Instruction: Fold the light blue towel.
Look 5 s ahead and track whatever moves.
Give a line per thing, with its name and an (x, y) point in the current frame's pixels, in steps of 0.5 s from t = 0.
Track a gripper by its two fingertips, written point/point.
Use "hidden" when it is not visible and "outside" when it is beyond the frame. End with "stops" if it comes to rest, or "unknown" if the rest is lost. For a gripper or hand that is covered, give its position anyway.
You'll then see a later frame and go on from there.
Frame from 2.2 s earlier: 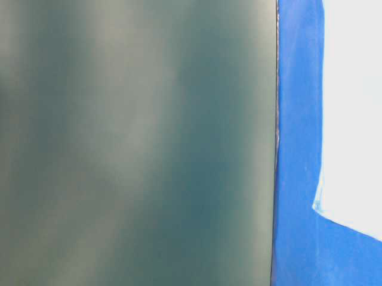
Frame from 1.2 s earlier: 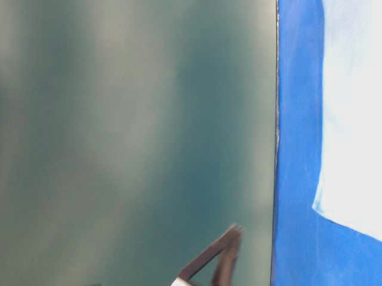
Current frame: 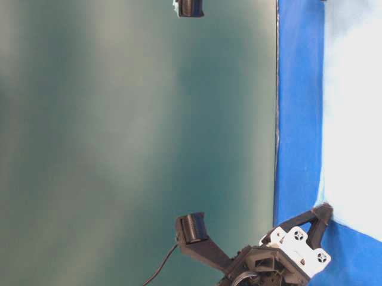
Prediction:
light blue towel: (355, 116) (344, 116) (334, 115) (361, 120) (376, 120) (378, 122) (378, 122) (378, 122) (378, 120) (373, 115) (348, 121)
left gripper: (326, 204)/(331, 208) (302, 206)/(307, 211) (278, 209)/(284, 214) (341, 229)/(346, 235) (381, 253)/(381, 258) (381, 257)/(381, 265) (376, 237)/(381, 261) (347, 215)/(381, 241) (359, 210)/(381, 224) (370, 214)/(371, 220) (318, 214)/(321, 221)

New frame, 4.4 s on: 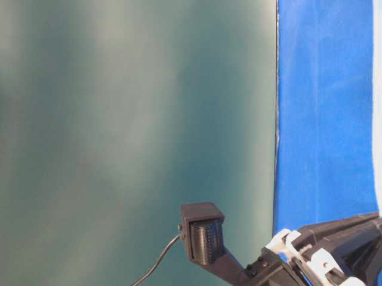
light blue towel: (378, 113) (354, 120) (329, 126) (304, 132) (284, 84) (273, 50) (263, 19) (342, 10) (355, 53) (350, 84) (349, 104)
left gripper: (381, 214)/(381, 219) (330, 214)/(332, 220) (278, 215)/(282, 222) (227, 214)/(233, 222) (217, 107)/(226, 115) outside outside outside (381, 35)/(381, 43) (381, 64)/(381, 73) (378, 110)/(381, 123)
right gripper: outside outside outside outside (199, 31)/(204, 27) outside outside outside (248, 112)/(251, 108) (260, 114)/(264, 110) (270, 120)/(274, 116)

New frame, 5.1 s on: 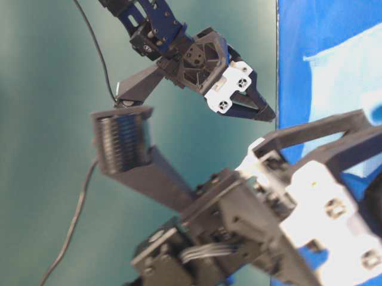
light blue towel: (349, 106) (349, 106) (349, 106) (349, 106) (349, 106) (349, 106) (350, 108) (349, 109) (333, 101) (330, 100) (350, 90)
left gripper: (377, 114)/(381, 128) (259, 181)/(262, 202) (167, 242)/(171, 261) (154, 262)/(162, 265) (188, 210)/(196, 214) (286, 149)/(293, 153) (301, 149)/(307, 153) (311, 148)/(315, 152) (267, 146)/(273, 149) (261, 142)/(266, 145) (320, 142)/(329, 148)
right gripper: (271, 121)/(275, 116) (234, 69)/(239, 64) (199, 24)/(205, 20) (189, 13)/(194, 10) (232, 37)/(236, 34) (299, 62)/(303, 57) (309, 70)/(313, 65) (316, 76)/(319, 71) (282, 63)/(286, 59) (278, 56)/(282, 50) (308, 24)/(313, 18)

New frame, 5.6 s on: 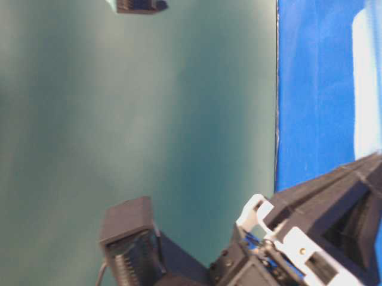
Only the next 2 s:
left gripper: (381, 154)/(381, 160) (381, 167)/(381, 183) (381, 179)/(381, 214) (244, 229)/(254, 268) outside

